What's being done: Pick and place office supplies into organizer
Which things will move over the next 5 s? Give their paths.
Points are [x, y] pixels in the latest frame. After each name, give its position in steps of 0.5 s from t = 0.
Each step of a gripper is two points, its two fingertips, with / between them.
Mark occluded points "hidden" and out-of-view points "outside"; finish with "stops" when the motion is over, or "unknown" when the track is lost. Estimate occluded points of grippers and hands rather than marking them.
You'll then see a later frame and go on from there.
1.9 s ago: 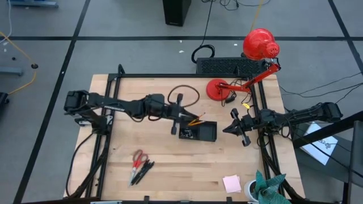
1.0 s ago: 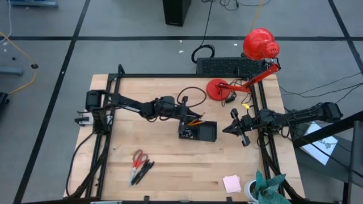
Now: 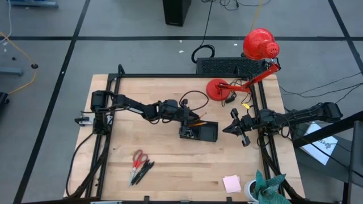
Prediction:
robot's left gripper: [199, 116]/[199, 122] [178, 109]/[180, 117] [156, 145]/[159, 152] [155, 164]/[157, 171] [149, 161]/[152, 168] [155, 167]/[157, 174] [150, 165]/[152, 173] [149, 164]/[150, 172] [153, 164]/[154, 172] [153, 166]/[155, 174] [152, 163]/[154, 171]

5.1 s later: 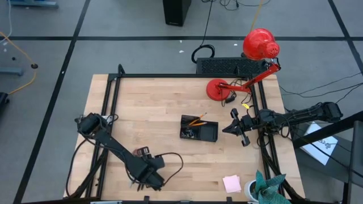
black pen: [140, 175] hidden hidden hidden hidden [152, 155] [166, 129] [183, 119] [188, 119] [190, 121] [191, 122]
robot's left gripper: [150, 161]/[152, 169] [140, 166]/[143, 173] [139, 165]/[142, 172] [147, 164]/[149, 169] [151, 167]/[152, 168] [160, 149]/[161, 150] [175, 126]/[175, 127] [188, 116]/[188, 117] [194, 117]/[194, 118] stops

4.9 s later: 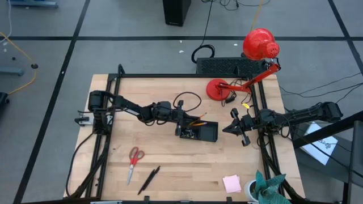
black pen: [147, 182] [147, 182] [147, 182] [147, 182] [147, 182] [147, 182] [147, 182] [145, 179] [145, 171] [156, 162] [177, 142]
black pen: [151, 178] [151, 178] [151, 178] [151, 178] [151, 178] [151, 178] [162, 192] [164, 195] stops
robot's left gripper: [195, 120]/[195, 121] [195, 118]/[195, 122] [192, 116]/[192, 123] [164, 147]/[165, 152] [142, 153]/[145, 158] [150, 168]/[153, 173] [148, 175]/[151, 180] [148, 170]/[151, 174] [153, 165]/[154, 166] [167, 159]/[167, 160] [185, 139]/[185, 140]

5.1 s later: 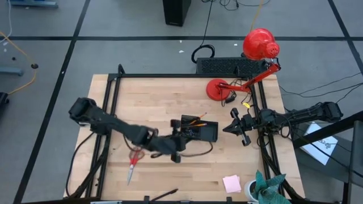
black pen: [181, 138] [192, 121] stops
black pen: [164, 195] [164, 195] [164, 195] [164, 195] [164, 195] [164, 195] [164, 195] [164, 195] [164, 195] [163, 192] [163, 180]
robot's left gripper: [191, 138]/[191, 139] [202, 124]/[202, 124] [197, 118]/[197, 119] [198, 118]/[198, 119] [196, 118]/[196, 119] [196, 116]/[196, 121] [189, 127]/[189, 133] [172, 171]/[173, 178] [170, 194]/outside [163, 185]/[164, 195] [163, 165]/[165, 175]

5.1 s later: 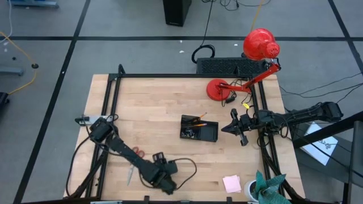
black pen: [163, 177] [164, 174] [166, 169] [178, 153] [189, 137] [195, 126] [194, 124] stops
robot's left gripper: [164, 162]/[167, 172] [166, 161]/[170, 170] [167, 163]/[168, 166] [174, 159]/[175, 161] [199, 137]/[199, 138] [212, 119]/[212, 121] [204, 118]/[204, 120] [200, 120]/[199, 121] [199, 121]/[199, 122] [199, 121]/[199, 122] [199, 117]/[199, 124]

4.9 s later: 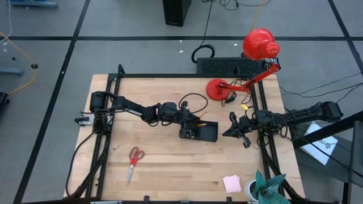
red-handled scissors: [134, 163] [134, 163] [134, 163] [134, 163] [134, 163] [134, 163] [134, 163] [134, 163] [135, 161] [137, 158] [149, 150]
robot's left gripper: [199, 118]/[199, 124] [189, 109]/[190, 120] [149, 139]/[153, 147] [139, 152]/[146, 158] [130, 166]/[138, 170] [133, 154]/[141, 159] [133, 153]/[140, 158] [136, 154]/[141, 157] [142, 151]/[143, 153] [145, 152]/[145, 152] [159, 145]/[159, 145]

